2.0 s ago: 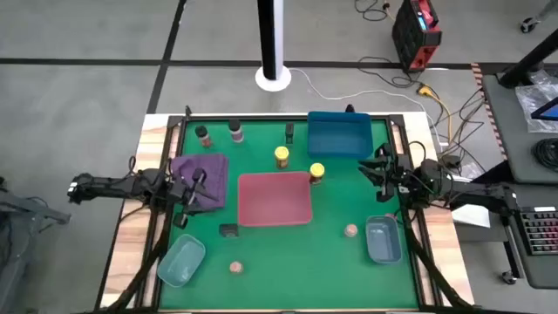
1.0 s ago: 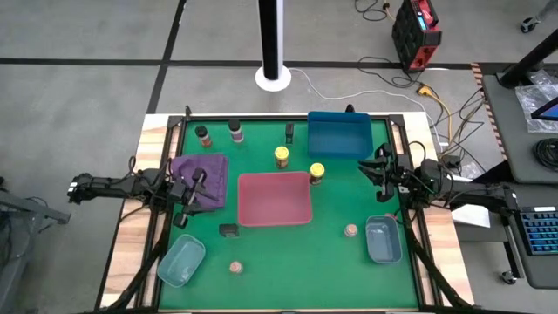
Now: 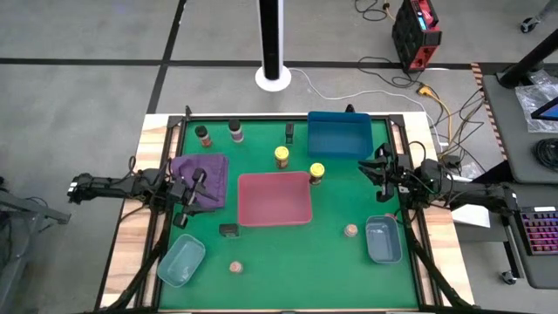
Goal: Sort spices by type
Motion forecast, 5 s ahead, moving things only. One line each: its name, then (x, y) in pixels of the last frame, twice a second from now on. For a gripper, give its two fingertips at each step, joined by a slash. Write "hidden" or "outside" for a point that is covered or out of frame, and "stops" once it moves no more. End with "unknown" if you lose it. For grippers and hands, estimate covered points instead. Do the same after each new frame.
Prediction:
robot's left gripper: (218, 202)/(214, 211) (218, 202)/(214, 211) (218, 202)/(215, 211) (220, 192)/(220, 201) (198, 167)/(198, 177) (202, 148)/(199, 155) (228, 150)/(231, 157) (220, 135)/(224, 141) (228, 131)/(233, 139) (231, 136)/(234, 143) (226, 130)/(230, 138)
robot's right gripper: (355, 168)/(355, 164) (355, 168)/(355, 163) (355, 168)/(354, 164) (356, 145)/(356, 142) (333, 130)/(335, 127) (337, 121)/(340, 118) (330, 133)/(333, 130) (317, 144)/(320, 140) (306, 145)/(308, 142) (314, 159)/(326, 157) (306, 169)/(325, 167)

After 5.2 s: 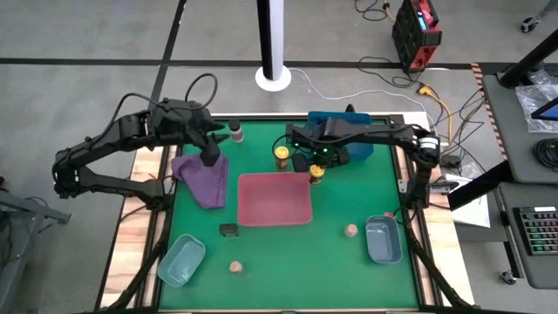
yellow-lidded spice jar: (316, 174) (316, 174) (316, 174) (333, 186) (360, 206) (376, 218) hidden hidden hidden hidden hidden
robot's left gripper: (225, 128)/(229, 135) (225, 127)/(228, 135) (226, 125)/(230, 133) (228, 122)/(232, 130) (230, 121)/(233, 129) (233, 116)/(237, 124) (234, 115)/(238, 122) (234, 113)/(239, 120) stops
robot's right gripper: (306, 171)/(325, 169) (307, 173)/(323, 171) (309, 173)/(321, 171) (314, 168)/(326, 166) (339, 196)/(351, 192) (380, 226)/(393, 221) (382, 227)/(394, 221) (379, 229)/(389, 222) (379, 231)/(389, 221) (376, 234)/(386, 223) (373, 237)/(388, 225)

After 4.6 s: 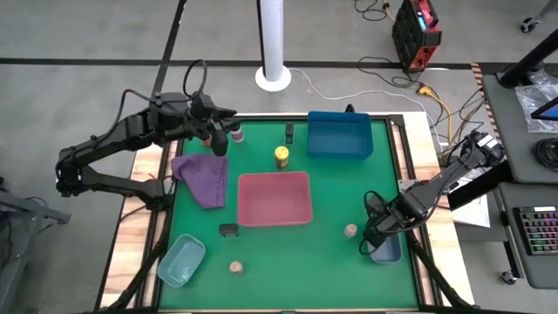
robot's left gripper: (237, 113)/(241, 120) (237, 113)/(242, 120) (238, 113)/(242, 121) (238, 113)/(242, 121) (242, 119)/(245, 126) (249, 144)/(252, 149) (238, 201)/(241, 204) (218, 219)/(221, 227) (225, 210)/(226, 219) (222, 209)/(223, 220) (226, 211)/(228, 228)
robot's right gripper: (375, 234)/(387, 223) (373, 237)/(388, 225) (371, 230)/(389, 221) (373, 221)/(392, 213) (328, 173)/(344, 166) (314, 152)/(326, 140) (309, 147)/(320, 134) (306, 148)/(317, 136) (306, 146)/(318, 136) (309, 147)/(322, 138) (309, 146)/(323, 139)

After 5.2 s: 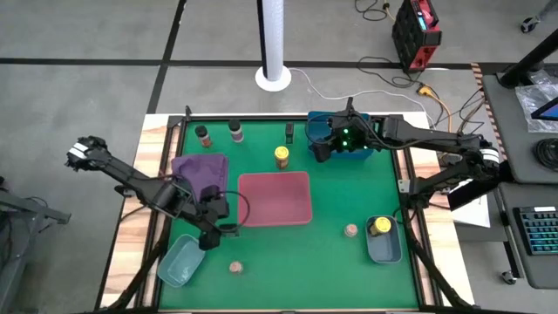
small black box: (228, 230) (228, 230) (228, 230) (228, 230) (227, 230) (224, 229) (234, 212) (251, 190) (258, 188) stops
robot's left gripper: (229, 214)/(229, 231) (229, 217)/(229, 234) (230, 220)/(230, 237) (231, 223)/(231, 237) (230, 228)/(230, 234) (227, 226)/(227, 233) (228, 216)/(228, 223) (256, 182)/(256, 188) (261, 184)/(261, 190) (255, 185)/(255, 191) (256, 181)/(256, 189)
robot's right gripper: (309, 146)/(323, 139) (309, 146)/(323, 139) (309, 146)/(323, 139) (309, 146)/(323, 139) (309, 146)/(323, 139) (309, 146)/(323, 139) (309, 146)/(323, 138) (318, 146)/(332, 138) stops

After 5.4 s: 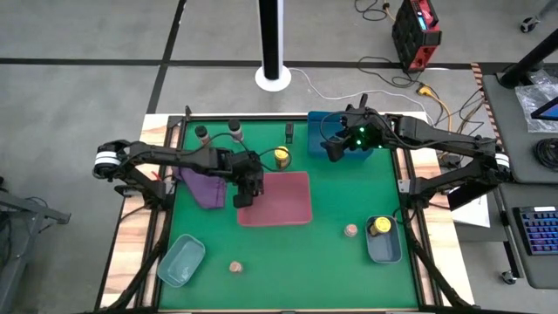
robot's left gripper: (256, 181)/(256, 189) (256, 178)/(256, 187) (258, 163)/(259, 172) (232, 146)/(235, 154) (215, 149)/(218, 157) (211, 146)/(213, 154) (209, 137)/(213, 144) (211, 137)/(216, 144) stops
robot's right gripper: (320, 143)/(334, 134) (320, 143)/(334, 134) (312, 140)/(326, 132) (294, 132)/(309, 124) (280, 128)/(299, 123) (278, 123)/(296, 120) (281, 128)/(296, 124) (282, 130)/(294, 126) (286, 129)/(291, 127) (283, 126)/(289, 124) (281, 120)/(285, 116)

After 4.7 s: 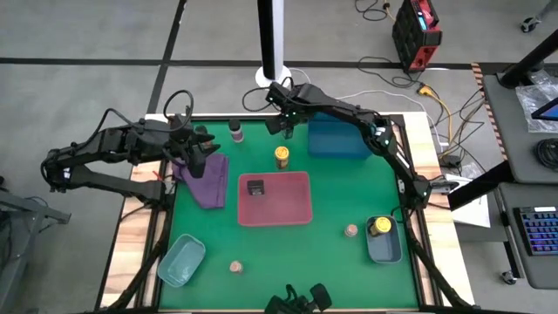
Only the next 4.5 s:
small black box: (289, 129) hidden (280, 184) (274, 195) (274, 190) (277, 189) stops
robot's left gripper: (215, 138)/(220, 146) (214, 135)/(219, 142) (214, 135)/(219, 143) (206, 138)/(211, 145) (199, 136)/(203, 142) (199, 138)/(202, 144) (199, 138)/(202, 143) (199, 138)/(202, 143) (205, 138)/(208, 143) (228, 131)/(233, 137)
robot's right gripper: (283, 124)/(288, 122) (277, 131)/(281, 126) (282, 193)/(282, 186) (276, 195)/(274, 188) (275, 195)/(275, 189) (277, 192)/(277, 185) (278, 192)/(277, 182) (278, 191)/(277, 177) (280, 175)/(282, 156) (301, 145)/(306, 129)

